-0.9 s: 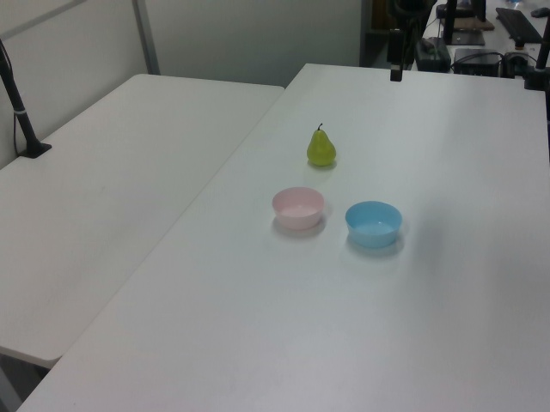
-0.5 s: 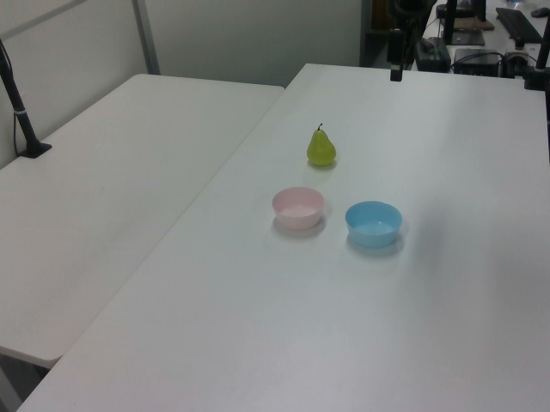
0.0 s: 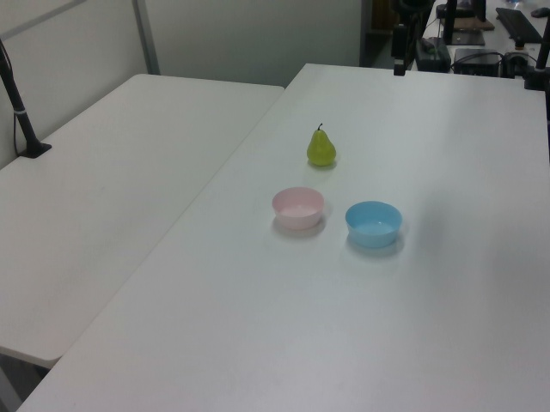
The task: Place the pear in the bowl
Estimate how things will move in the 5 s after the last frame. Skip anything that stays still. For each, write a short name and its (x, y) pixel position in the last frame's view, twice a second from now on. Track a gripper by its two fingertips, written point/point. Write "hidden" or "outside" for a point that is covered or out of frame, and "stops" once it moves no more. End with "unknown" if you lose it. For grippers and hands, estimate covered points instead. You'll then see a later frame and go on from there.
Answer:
green pear: (321, 149) (321, 149) (321, 149) (321, 149) (321, 149) (320, 149) (317, 143) (311, 148) (304, 173) (302, 191) (301, 199)
gripper: (409, 59)/(400, 75) (387, 65)/(379, 82) (359, 100)/(349, 116) (336, 124)/(327, 142) (321, 139)/(312, 158) (318, 142)/(311, 156) (315, 127)/(308, 140) (308, 137)/(298, 151) (301, 167)/(290, 182) (300, 180)/(288, 195) (299, 190)/(287, 206)

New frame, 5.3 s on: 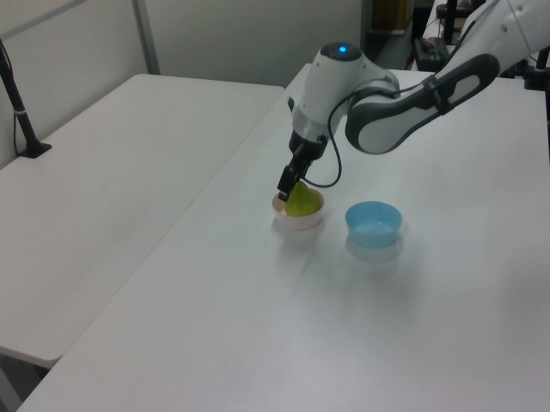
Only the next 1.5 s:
gripper: (299, 180)/(283, 201) (326, 132)/(311, 153) (377, 84)/(364, 103) (407, 61)/(394, 77)

